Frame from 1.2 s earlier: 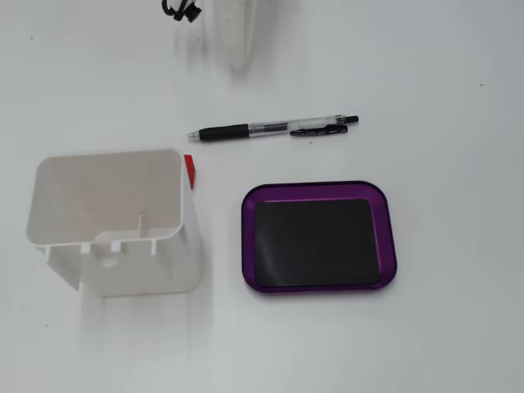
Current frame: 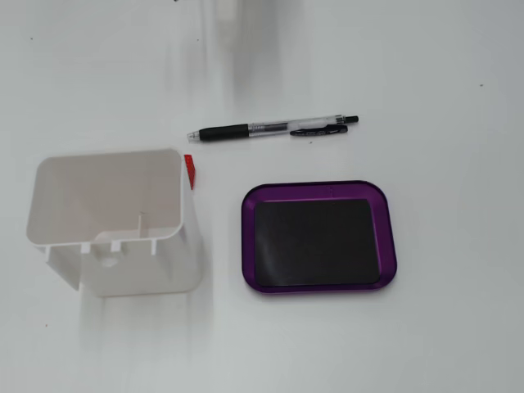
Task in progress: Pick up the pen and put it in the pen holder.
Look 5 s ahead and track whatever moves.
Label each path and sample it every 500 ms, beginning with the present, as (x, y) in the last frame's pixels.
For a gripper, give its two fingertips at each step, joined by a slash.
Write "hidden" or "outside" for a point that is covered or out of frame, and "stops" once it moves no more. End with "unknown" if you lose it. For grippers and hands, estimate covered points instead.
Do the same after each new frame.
black and clear pen: (273, 129) (273, 129) (273, 129) (273, 129) (273, 129) (273, 116) (235, 36) (207, 76) (172, 182) (135, 235) (121, 228)
white robot gripper: (225, 47)/(232, 47) (260, 95)/(262, 88) (277, 139)/(276, 117) (282, 153)/(279, 120) (280, 140)/(279, 124) (281, 125)/(280, 113) outside (175, 133)/(215, 124) (155, 188)/(189, 182) (103, 243)/(156, 236) (41, 173)/(125, 173)

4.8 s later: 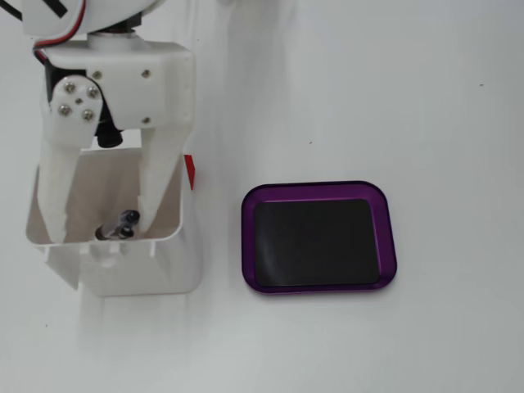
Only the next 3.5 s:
black and clear pen: (114, 230) (131, 224) stops
white robot gripper: (57, 242)/(143, 232) (16, 70)/(97, 85) outside (210, 49)/(223, 44) (215, 65)/(226, 60) (224, 74)/(233, 70) (230, 69)/(237, 66) (232, 65)/(239, 62)

